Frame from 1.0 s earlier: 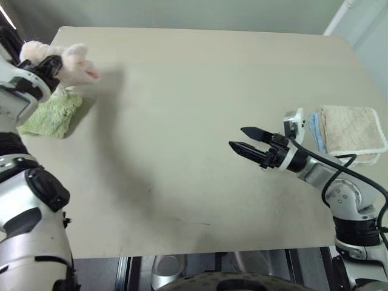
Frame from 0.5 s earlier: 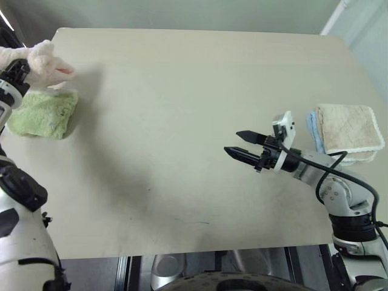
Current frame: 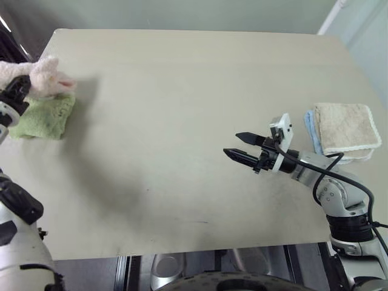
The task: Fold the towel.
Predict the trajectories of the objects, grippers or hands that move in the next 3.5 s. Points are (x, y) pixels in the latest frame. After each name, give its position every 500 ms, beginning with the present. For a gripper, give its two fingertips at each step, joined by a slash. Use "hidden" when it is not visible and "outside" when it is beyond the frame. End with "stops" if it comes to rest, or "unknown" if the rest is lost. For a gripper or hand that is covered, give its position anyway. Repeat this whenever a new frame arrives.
pink towel: (33, 79) (23, 78) (26, 97) (26, 101) (25, 102) (28, 101) stops
left gripper: (28, 76)/(29, 83) (11, 74)/(13, 84) (33, 104)/(32, 110) (32, 109)/(28, 114) (35, 114)/(24, 117) (115, 121)/(99, 115) (189, 138)/(177, 114) (198, 162)/(193, 132)
right gripper: (223, 150)/(235, 135) (224, 150)/(236, 135) (224, 149)/(236, 133) (225, 148)/(238, 133) (225, 147)/(239, 132) (235, 147)/(248, 131) (250, 152)/(265, 134) (258, 161)/(270, 141)

